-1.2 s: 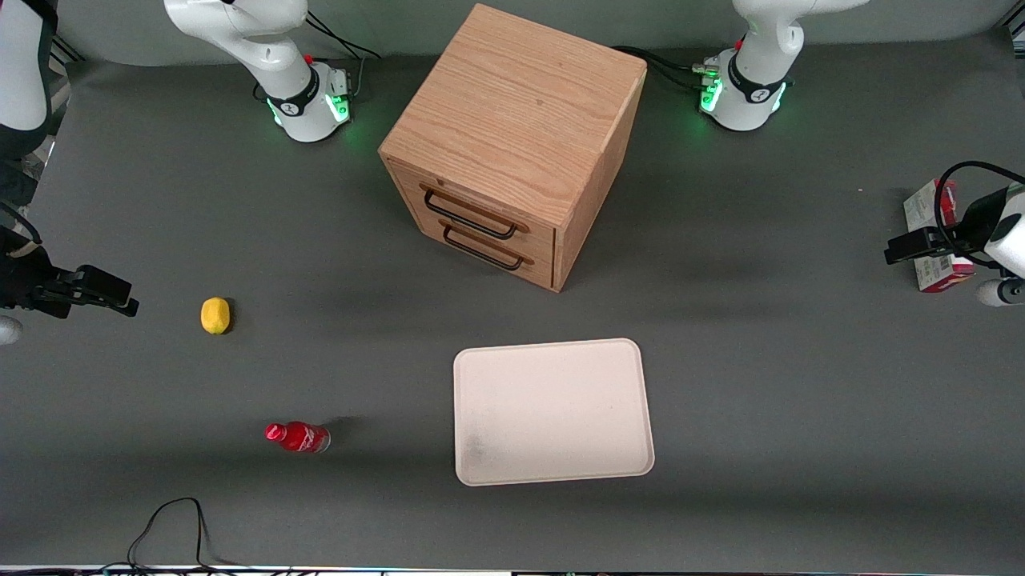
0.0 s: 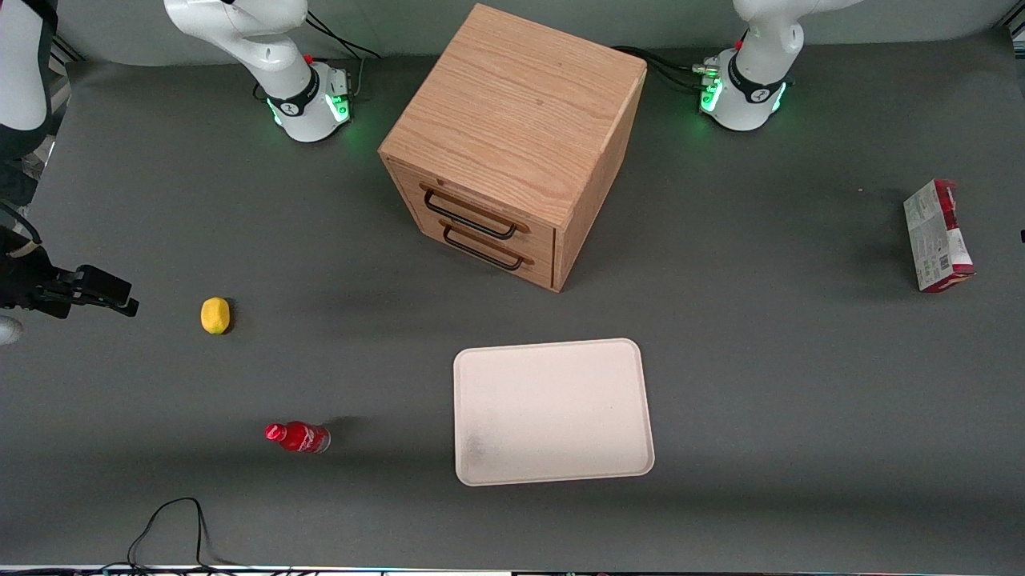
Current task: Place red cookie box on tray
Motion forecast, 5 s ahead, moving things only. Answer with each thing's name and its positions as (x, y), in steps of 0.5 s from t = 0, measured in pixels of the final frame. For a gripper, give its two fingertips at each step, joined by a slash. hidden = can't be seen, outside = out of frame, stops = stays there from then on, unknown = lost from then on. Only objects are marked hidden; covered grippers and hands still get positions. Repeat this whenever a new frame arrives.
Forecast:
red cookie box: (938, 237) (938, 237) (938, 237) (938, 237) (929, 246) (885, 281) (835, 321) (726, 347) (656, 374) (629, 385) (629, 398)
gripper: outside (955, 223)/(1004, 222) (933, 231)/(980, 229) (935, 234)/(955, 234) (940, 240)/(941, 240) (917, 286)/(918, 286) (846, 323)/(848, 323) (733, 350)/(734, 350) (665, 377)/(666, 376) (635, 383)/(637, 382) (630, 400)/(640, 398)

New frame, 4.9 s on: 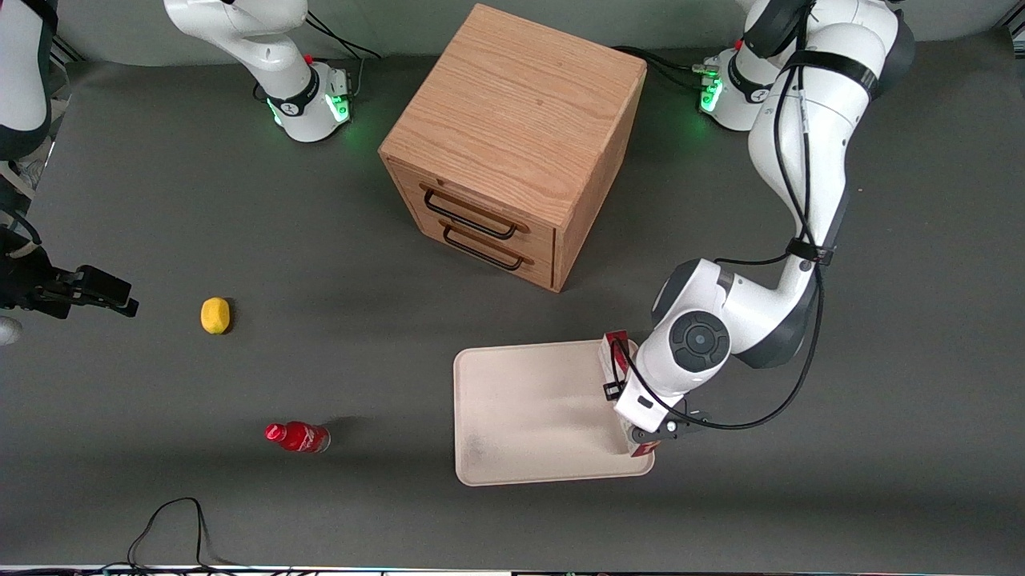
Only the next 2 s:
gripper: (629, 394)/(632, 393) (629, 407)/(665, 398) (728, 404)/(778, 389) (838, 349)/(893, 342) (857, 266)/(915, 262)

